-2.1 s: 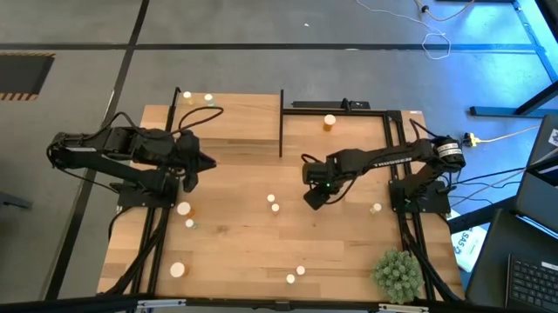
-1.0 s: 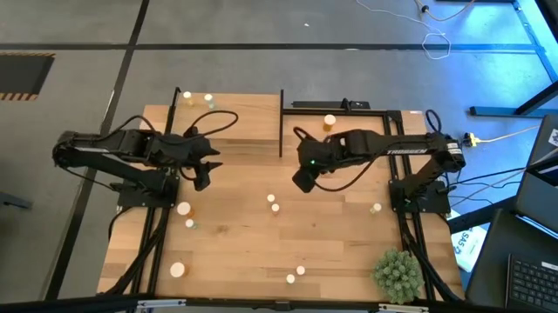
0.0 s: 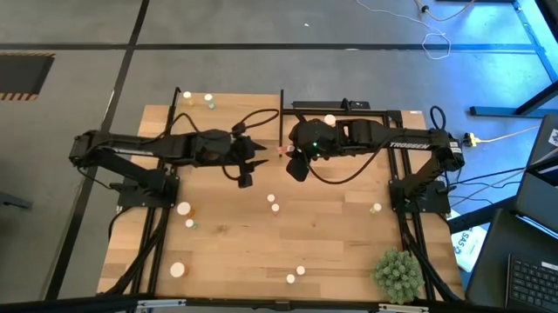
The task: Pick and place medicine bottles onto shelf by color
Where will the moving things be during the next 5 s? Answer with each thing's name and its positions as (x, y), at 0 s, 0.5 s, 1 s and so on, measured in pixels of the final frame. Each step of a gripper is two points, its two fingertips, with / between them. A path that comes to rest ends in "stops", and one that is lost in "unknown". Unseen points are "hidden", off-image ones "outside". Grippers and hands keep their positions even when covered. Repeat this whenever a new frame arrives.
robot's left gripper: (268, 149)/(269, 159) (275, 145)/(276, 155) (276, 141)/(277, 152) (278, 143)/(279, 154) (280, 144)/(281, 153) stops

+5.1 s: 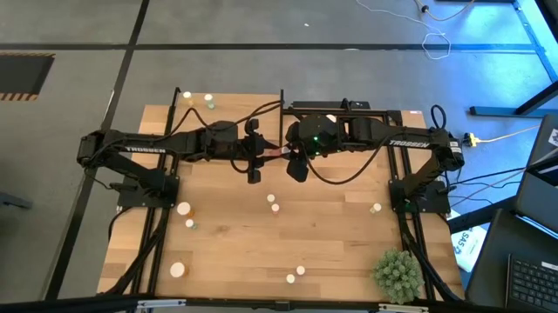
red bottle with white cap: (279, 151) (278, 150) (274, 147) (262, 122) (251, 111) (244, 112) (237, 113) (231, 115) (228, 120) (227, 122) (229, 125)
robot's left gripper: (280, 147)/(281, 154) (280, 146)/(281, 153) (277, 143)/(278, 149) (263, 115)/(266, 122) (246, 108)/(249, 114) (232, 107)/(236, 112) (228, 107)/(233, 112) (234, 113)/(239, 116) (230, 118)/(235, 120) (226, 120)/(232, 122) (230, 122)/(235, 125)
robot's right gripper: (280, 159)/(283, 152) (280, 161)/(284, 149) (287, 158)/(291, 146) (292, 154)/(296, 141) (292, 154)/(297, 141) (290, 153)/(295, 140) (289, 152)/(293, 139) (289, 150)/(294, 138) (289, 150)/(294, 138) (289, 149)/(294, 137) (287, 145)/(292, 133)

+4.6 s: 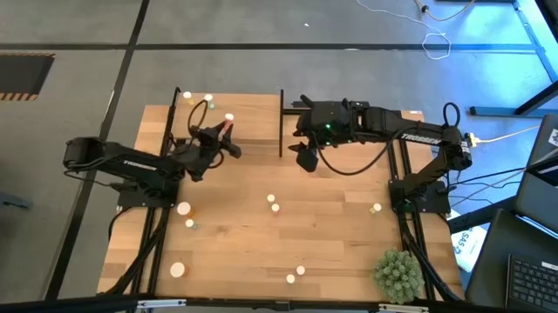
red bottle with white cap: (227, 123) (229, 125) (231, 128) (231, 129) (231, 129) (231, 129) (232, 129) (234, 130) (235, 130) (238, 131) (242, 134)
robot's left gripper: (227, 121)/(233, 123) (229, 122)/(235, 125) (231, 125)/(237, 128) (231, 127)/(236, 130) (231, 128)/(236, 130) (231, 128)/(236, 130) (233, 129)/(238, 132) (234, 128)/(240, 131) (234, 128)/(240, 131) (235, 127)/(240, 130) (243, 131)/(247, 135)

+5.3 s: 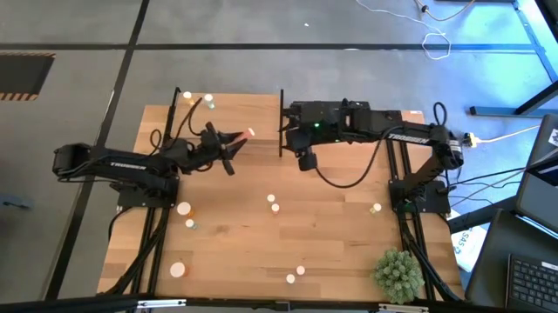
red bottle with white cap: (245, 136) (246, 139) (247, 143) (248, 146) stops
robot's left gripper: (244, 134)/(247, 139) (245, 139)/(247, 144) (246, 143)/(247, 148) (247, 145)/(248, 151) stops
robot's right gripper: (281, 147)/(279, 132) (260, 148)/(256, 134) (257, 151)/(252, 138) (256, 154)/(251, 140) stops

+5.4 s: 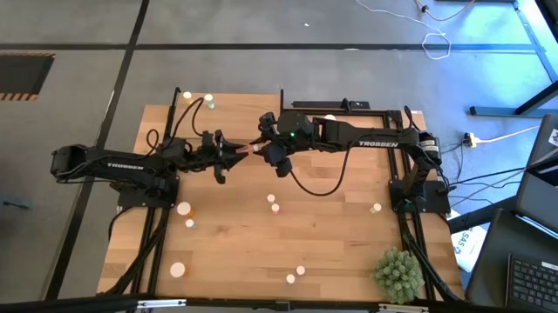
red bottle with white cap: (248, 149) (248, 149) (255, 152) (268, 148) (279, 139) (280, 129) (281, 120) (278, 120) (272, 128) (268, 133) (268, 133)
robot's left gripper: (248, 148)/(248, 153) (247, 145)/(248, 152) (247, 145)/(248, 151) (243, 141)/(244, 149) (238, 137)/(240, 145) (219, 120)/(223, 128) (217, 121)/(221, 129) (215, 125)/(220, 132) (223, 130)/(228, 137) (231, 132)/(235, 141) (246, 130)/(248, 138)
robot's right gripper: (253, 152)/(250, 144) (254, 152)/(251, 144) (261, 154)/(258, 147) (274, 150)/(271, 142) (285, 143)/(284, 134) (290, 127)/(291, 118) (288, 114)/(290, 106) (277, 128)/(279, 122) (273, 136)/(276, 129) stops

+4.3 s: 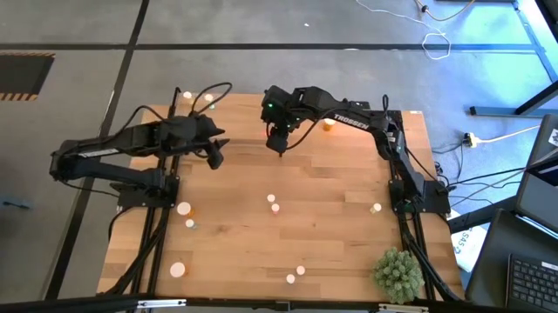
red bottle with white cap: (269, 133) (268, 134) (267, 133) (267, 132) (267, 132) (267, 131) (267, 131) (267, 131) (266, 130) (263, 121) (254, 111)
robot's left gripper: (226, 132)/(231, 140) (239, 131)/(242, 139) (254, 130)/(256, 138) (264, 130)/(264, 137) (266, 127)/(267, 134) (270, 128)/(270, 136) (270, 128)/(271, 134) (270, 129)/(271, 133) (270, 127)/(270, 132) (267, 121)/(268, 126) (257, 104)/(259, 108)
robot's right gripper: (273, 135)/(275, 129) (273, 137)/(275, 130) (271, 137)/(273, 130) (270, 136)/(272, 130) (270, 136)/(272, 130) (270, 136)/(272, 130) (270, 136)/(272, 130) (269, 136)/(271, 129) (269, 135)/(272, 126) (273, 129)/(276, 120) (279, 121)/(283, 110)

